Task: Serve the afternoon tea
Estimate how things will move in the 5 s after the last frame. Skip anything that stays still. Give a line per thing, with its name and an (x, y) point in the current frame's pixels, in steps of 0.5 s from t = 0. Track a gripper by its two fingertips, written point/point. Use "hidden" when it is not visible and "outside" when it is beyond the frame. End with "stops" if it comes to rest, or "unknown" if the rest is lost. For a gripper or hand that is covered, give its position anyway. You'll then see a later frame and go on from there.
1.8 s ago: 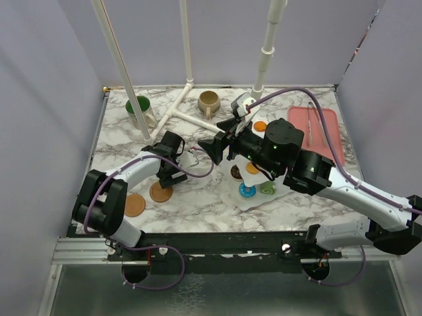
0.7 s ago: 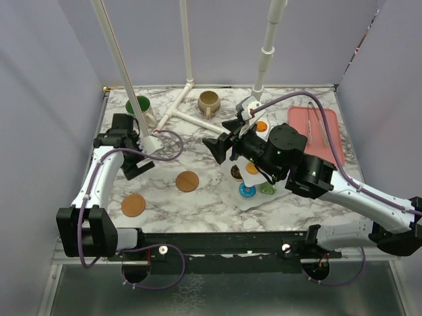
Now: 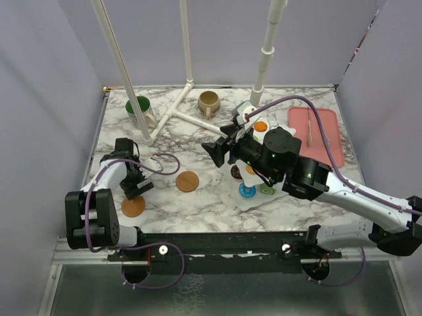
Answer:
round wooden coaster: (133, 205) (149, 197) (170, 187) stops
tan ceramic mug: (209, 103) (209, 103) (209, 103) (209, 103) (209, 103) (209, 103) (209, 103) (209, 103) (207, 103) (204, 93) (192, 98)
robot's left gripper: (125, 178)/(135, 197) (142, 168)/(151, 188) (164, 160)/(172, 179) (175, 152)/(185, 171) (182, 113)/(198, 129) (190, 93)/(205, 102) (193, 93)/(205, 99) (198, 96)/(202, 98) (196, 97)/(196, 97) (190, 90)/(190, 90) (179, 97)/(179, 97)
robot's right gripper: (202, 143)/(219, 128) (203, 143)/(220, 128) (205, 141)/(222, 127) (207, 137)/(225, 125) (212, 131)/(231, 121) (204, 132)/(222, 124) (194, 140)/(211, 133) (192, 143)/(209, 137) (196, 145)/(212, 139) (200, 133)/(216, 129) (191, 123)/(210, 118)

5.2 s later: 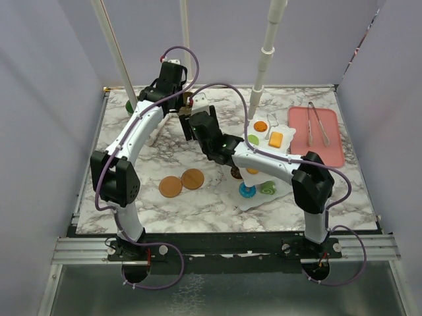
round wooden coaster: (193, 179) (193, 179) (193, 179) (193, 179) (193, 179) (193, 179) (193, 179) (193, 179) hidden (197, 163) (197, 161)
tan ceramic mug: (187, 103) hidden hidden (189, 117) (189, 114) (193, 116) (196, 115) stops
robot's left gripper: (176, 103)/(176, 103) (175, 107)/(176, 107) (174, 107)/(174, 107) (164, 102)/(188, 100) (151, 122)/(172, 135) (174, 173)/(181, 194) (185, 165)/(189, 187) (190, 171)/(187, 193) (196, 168)/(192, 187) (193, 155)/(193, 172) (184, 152)/(185, 177)
robot's right gripper: (188, 124)/(206, 118) (183, 124)/(197, 119) (189, 125)/(191, 124) (195, 130)/(198, 129) (194, 130)/(197, 129) (198, 131)/(201, 130) (200, 131)/(203, 131) (200, 131)/(203, 131) (201, 132)/(204, 131) (203, 131)/(206, 130) (203, 129)/(206, 128)

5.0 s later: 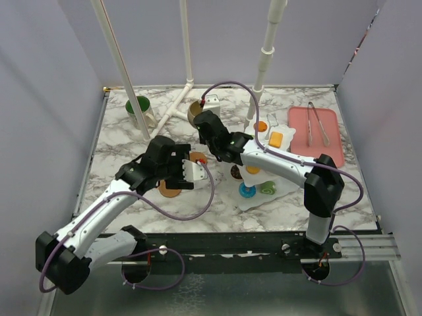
round wooden coaster: (196, 161) (196, 161) (196, 161) hidden hidden hidden hidden hidden hidden (198, 149) (198, 149)
tan ceramic mug: (198, 115) (194, 135) (193, 152) hidden (195, 157) (195, 157) (195, 157) (198, 150) (199, 144) stops
robot's left gripper: (183, 153)/(184, 178) (166, 151)/(174, 178) (163, 142)/(176, 165) (157, 134)/(174, 155) (154, 123)/(174, 143) (151, 118)/(172, 135) (149, 116)/(171, 134) (145, 116)/(167, 134) (140, 120)/(160, 136) (124, 120)/(143, 138) (97, 129)/(118, 141)
robot's right gripper: (203, 129)/(206, 129) (199, 149)/(202, 148) (199, 165)/(201, 164) (196, 170)/(201, 168) (196, 177)/(204, 173) (198, 188)/(198, 188) (190, 177)/(190, 177) (193, 166)/(193, 166) (194, 159)/(194, 159) (185, 180)/(188, 178) (175, 185)/(180, 180)

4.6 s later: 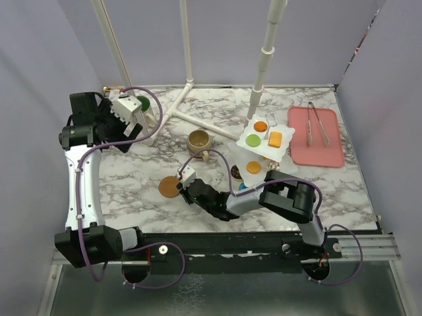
cream mug with green interior: (140, 112) (140, 112) (140, 112) (140, 112) (140, 111) (132, 114) (115, 126) (114, 142) (128, 156) (141, 154) (155, 163)
robot's left gripper: (114, 123)/(134, 140) (96, 127)/(118, 137) (95, 108)/(118, 111) (111, 93)/(131, 94) (122, 104)/(133, 104) (126, 105)/(127, 105) (91, 121)/(92, 120) (101, 142)/(102, 142) (117, 146)/(118, 146) (131, 145)/(132, 145) (138, 144)/(147, 145)
robot's right gripper: (179, 188)/(183, 184) (173, 185)/(179, 179) (180, 185)/(185, 181) (177, 173)/(185, 167) (179, 171)/(185, 166) (183, 167)/(184, 166) (180, 164)/(183, 162) (155, 179)/(166, 162) (143, 184)/(154, 161) (152, 179)/(160, 163) (169, 173)/(171, 170)

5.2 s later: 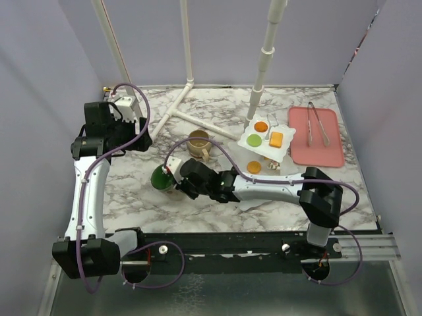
robot's left gripper: (134, 138)/(152, 141) (131, 131)/(152, 135) (130, 130)/(152, 135) (129, 129)/(151, 134) (128, 128)/(152, 134) (127, 128)/(151, 133) (120, 121)/(145, 127) (97, 121)/(121, 123) (111, 145)/(132, 144) (126, 145)/(147, 144) (132, 145)/(153, 143)
robot's right gripper: (181, 188)/(182, 185) (184, 191)/(186, 188) (177, 187)/(179, 184) (182, 191)/(184, 188) (178, 194)/(187, 182) (168, 175)/(184, 158) (208, 104)/(234, 92) (317, 71)/(340, 81) (325, 125)/(343, 140) (319, 137)/(338, 149) (317, 140)/(337, 151)

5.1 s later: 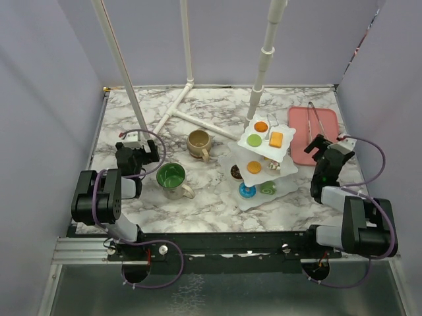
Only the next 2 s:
robot's right gripper: (314, 140)/(334, 150) (298, 143)/(320, 148) stops

